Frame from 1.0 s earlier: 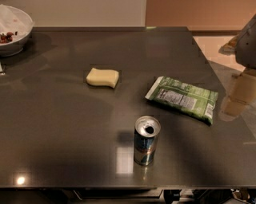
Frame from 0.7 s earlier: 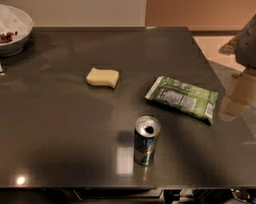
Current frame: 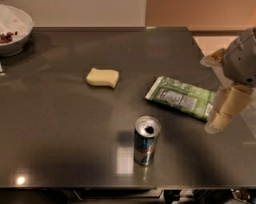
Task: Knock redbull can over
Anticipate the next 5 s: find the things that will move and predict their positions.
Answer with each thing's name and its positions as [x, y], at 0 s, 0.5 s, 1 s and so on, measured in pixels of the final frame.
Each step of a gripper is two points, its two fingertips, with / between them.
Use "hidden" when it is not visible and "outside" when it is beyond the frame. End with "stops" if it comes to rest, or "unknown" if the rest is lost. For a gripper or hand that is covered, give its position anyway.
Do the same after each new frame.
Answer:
blue and silver Red Bull can: [146, 141] [146, 141] [146, 141] [146, 141] [146, 141] [146, 140] [145, 132] [145, 123] [147, 116] stops
robot gripper: [201, 62]/[209, 131] [182, 75]/[192, 148] [168, 86]/[180, 163] [156, 97]/[168, 172] [144, 106]/[154, 173] [140, 121]/[141, 153] [140, 116]/[139, 141] [140, 108]/[139, 130] [141, 103]/[142, 124] stops

